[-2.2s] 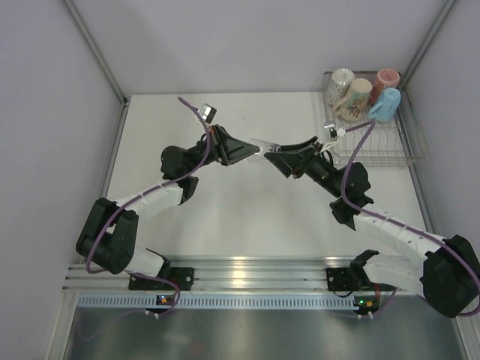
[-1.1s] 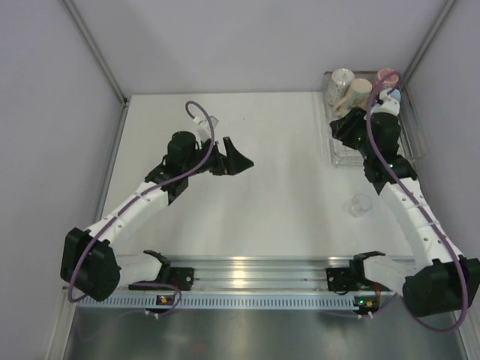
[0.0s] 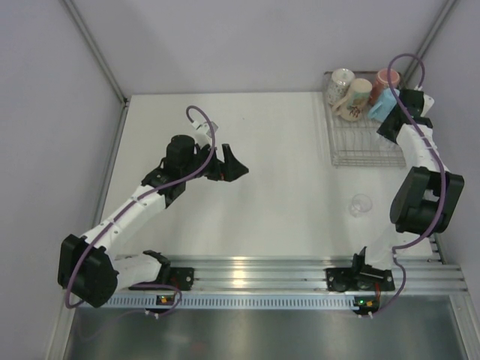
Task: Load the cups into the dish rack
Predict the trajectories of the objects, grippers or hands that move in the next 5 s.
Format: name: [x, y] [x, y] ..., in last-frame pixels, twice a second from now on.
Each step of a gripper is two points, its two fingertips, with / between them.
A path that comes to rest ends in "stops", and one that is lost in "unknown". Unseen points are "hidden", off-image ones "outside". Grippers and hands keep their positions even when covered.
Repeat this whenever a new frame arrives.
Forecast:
small clear glass cup: [361, 205] [361, 205] [361, 205] [361, 205] [361, 205] [361, 205] [360, 205] [357, 208] [341, 199] [306, 164] [288, 140]
robot's left gripper: [229, 167]/[248, 169] [229, 167]/[248, 170] [229, 167]/[248, 170] [233, 167]/[250, 171] [287, 158]/[303, 166] [336, 174]/[349, 182] [345, 193]/[356, 199] [347, 197]/[354, 201] [342, 209]/[342, 209] [294, 146]/[294, 146] [282, 138]/[282, 138]
robot's right gripper: [386, 135]/[397, 141] [383, 145]/[394, 151] [380, 144]/[395, 152] [382, 138]/[400, 148] [383, 112]/[405, 121] [372, 115]/[393, 122] [371, 118]/[392, 123] [372, 118]/[395, 122] [362, 124]/[382, 128] [328, 138]/[340, 139] [286, 150]/[297, 142]

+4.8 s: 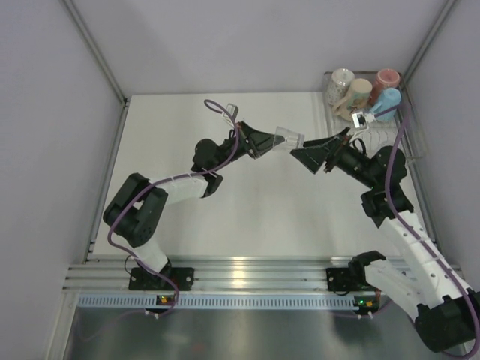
small clear glass cup: [289, 140] [285, 140] [283, 140] [287, 139] [309, 131] hidden hidden hidden [366, 145] stops
robot's left gripper: [283, 137]/[283, 137] [281, 139]/[281, 139] [281, 139]/[281, 139] [284, 149]/[281, 141] [276, 157]/[272, 144] [254, 139]/[268, 137] [226, 153]/[249, 154] [225, 154]/[248, 156] [226, 155]/[249, 157] [226, 155]/[249, 157] [225, 150]/[247, 154]
robot's right gripper: [292, 150]/[303, 143] [284, 149]/[295, 142] [286, 144]/[292, 141] [290, 145]/[296, 141] [309, 135]/[320, 136] [368, 126]/[381, 133] [370, 129]/[383, 134] [362, 143]/[375, 146] [359, 147]/[371, 150] [356, 144]/[377, 149] [349, 117]/[377, 123]

